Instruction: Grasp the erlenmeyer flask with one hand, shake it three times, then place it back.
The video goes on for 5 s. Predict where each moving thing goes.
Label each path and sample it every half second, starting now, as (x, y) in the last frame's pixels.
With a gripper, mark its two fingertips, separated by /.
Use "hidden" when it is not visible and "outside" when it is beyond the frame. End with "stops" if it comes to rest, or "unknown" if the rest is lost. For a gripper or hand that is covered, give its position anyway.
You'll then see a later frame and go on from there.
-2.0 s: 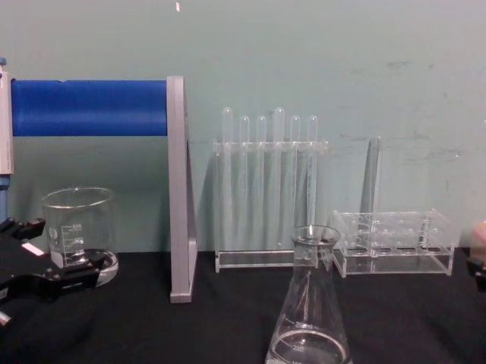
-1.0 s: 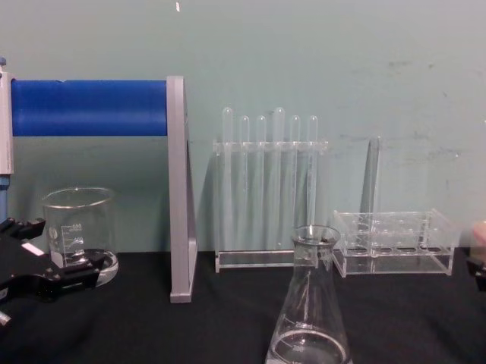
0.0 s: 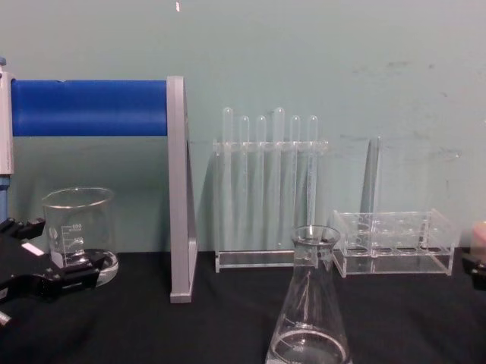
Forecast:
glass erlenmeyer flask: (311, 315) (311, 315) (311, 315) (311, 315) (311, 315) (311, 315) (311, 315) (311, 315) (312, 314) (321, 282) (303, 274)
right gripper: (466, 264)/(484, 237) (415, 276)/(454, 248) (364, 289)/(423, 259) (333, 286)/(390, 255) (302, 283)/(358, 252) (285, 279)/(340, 249) (278, 275)/(331, 246) (281, 270)/(323, 249) (288, 265)/(318, 252) (298, 228)/(328, 216) (280, 216)/(312, 204)

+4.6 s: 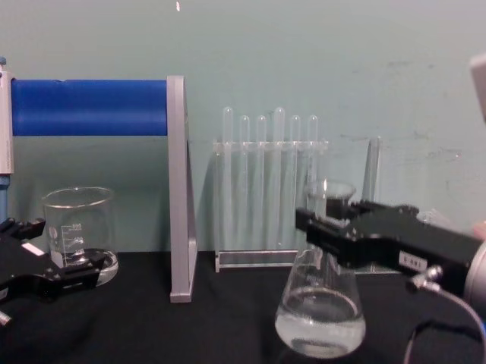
glass erlenmeyer flask: (323, 275) (298, 274) (274, 273) (250, 272) (205, 288) (243, 278) (341, 244) (391, 230) (363, 234) (283, 256) (231, 281)
right gripper: (300, 218)/(330, 207) (275, 216)/(307, 203) (250, 213)/(283, 200) (225, 211)/(260, 196) (172, 225)/(210, 209) (214, 216)/(249, 202) (321, 189)/(352, 178) (374, 178)/(406, 169) (347, 179)/(380, 170) (261, 196)/(294, 184) (203, 218)/(239, 203)

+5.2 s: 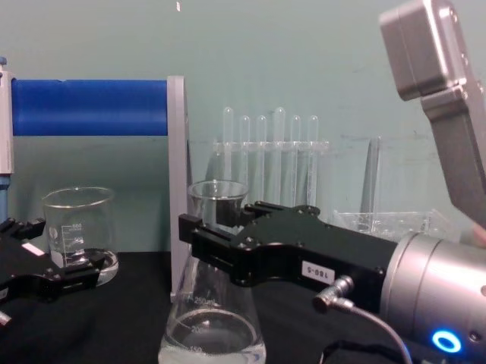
glass erlenmeyer flask: (213, 291) (288, 263) (362, 239) (380, 235) (325, 252) (263, 275) (266, 273) (329, 251) (369, 238) (348, 243) (327, 247)
right gripper: (183, 227)/(219, 212) (264, 204)/(296, 192) (343, 185)/(375, 175) (364, 180)/(396, 171) (305, 194)/(337, 183) (238, 214)/(272, 200) (239, 213)/(272, 199) (306, 194)/(339, 183) (350, 183)/(382, 173) (329, 187)/(360, 176) (307, 190)/(338, 179)

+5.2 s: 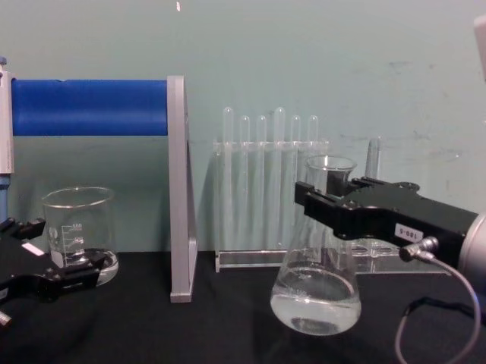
glass erlenmeyer flask: (319, 250) (314, 261) (307, 278) (301, 293) (295, 308) (290, 320) stops
right gripper: (299, 193)/(330, 181) (292, 204)/(323, 192) (285, 220)/(315, 209) (278, 238)/(309, 226) (272, 256)/(302, 243) (266, 270)/(297, 257) (265, 271)/(298, 257) (255, 276)/(307, 249) (258, 281)/(313, 251) (286, 290)/(341, 257) (333, 276)/(392, 246)

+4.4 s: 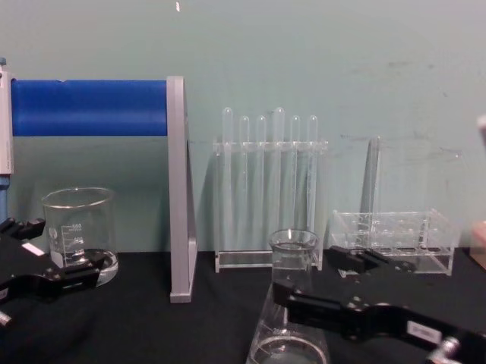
right gripper: (276, 293)/(331, 259) (323, 279)/(382, 248) (370, 265)/(433, 238) (398, 258)/(463, 233) (395, 262)/(460, 237) stops

